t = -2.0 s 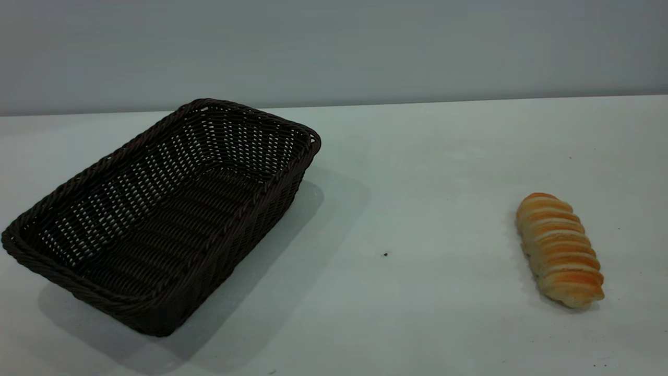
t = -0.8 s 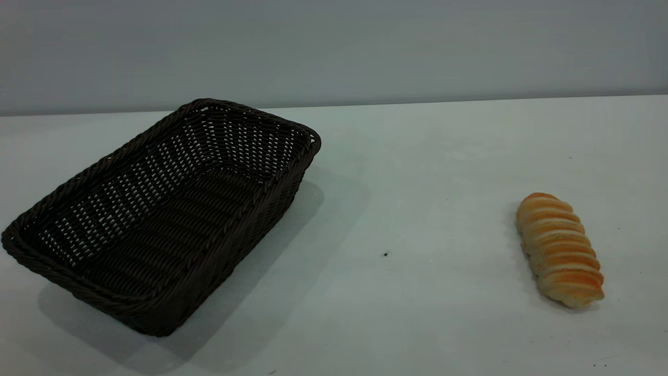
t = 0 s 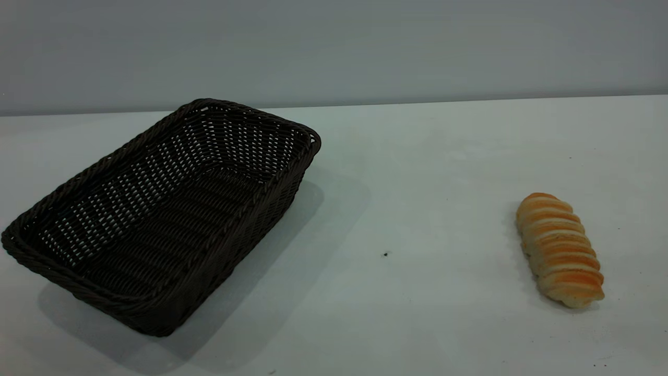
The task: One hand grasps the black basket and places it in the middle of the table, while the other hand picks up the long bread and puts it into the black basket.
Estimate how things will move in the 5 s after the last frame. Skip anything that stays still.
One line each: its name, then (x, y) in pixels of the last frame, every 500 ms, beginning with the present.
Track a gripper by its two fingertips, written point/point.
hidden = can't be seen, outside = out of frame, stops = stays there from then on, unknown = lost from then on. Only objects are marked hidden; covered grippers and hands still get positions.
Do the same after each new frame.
black wicker basket: (164, 215) (164, 215) (164, 215) (164, 215) (164, 215) (164, 215) (165, 217) (176, 230) (185, 238) (209, 242) (249, 244)
robot's left gripper: outside outside outside outside outside/(15, 210) outside/(48, 247) (9, 303)/(62, 262) (37, 287)/(50, 277) (29, 272)/(43, 267) (72, 182)/(86, 182) (159, 221)/(172, 222)

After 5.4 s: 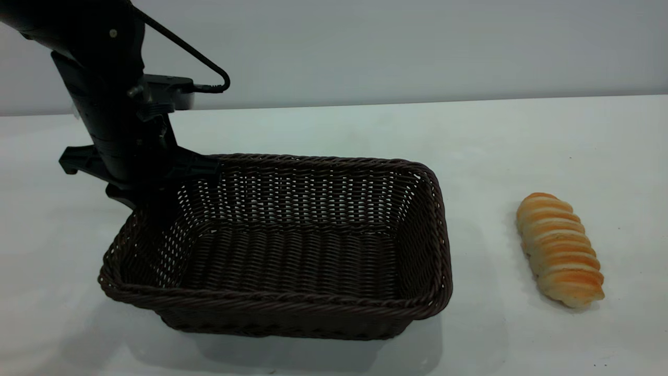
long ridged bread: (559, 250) (559, 250) (559, 250) (559, 250) (559, 250) (559, 250) (559, 250) (559, 247) (497, 113) (389, 95) (277, 237)
robot's left gripper: (160, 220)/(173, 221) (102, 202)/(162, 212) outside outside outside stops
robot's right gripper: outside outside outside outside outside (646, 220)/outside (563, 253)/(608, 248) (575, 287)/(593, 285) (576, 141)/(580, 141) (367, 112)/(371, 110) (315, 279)/(319, 276)

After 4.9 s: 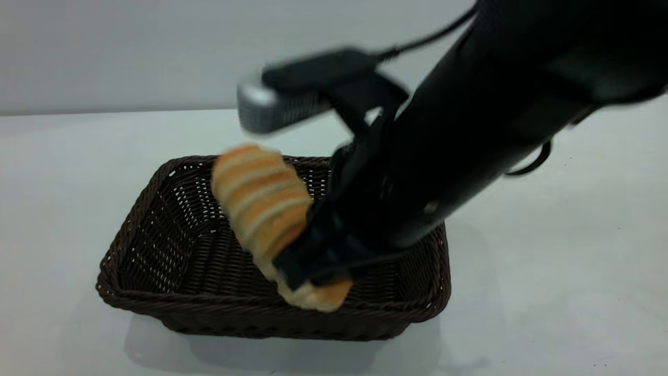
long ridged bread: (278, 228) (269, 198) (306, 221) (332, 244) (333, 237) stops
robot's right gripper: (316, 265)/(320, 263) (294, 231)/(298, 228) (290, 225)/(315, 205) (269, 97)/(311, 72) (548, 29)/(576, 3) outside outside outside outside outside outside

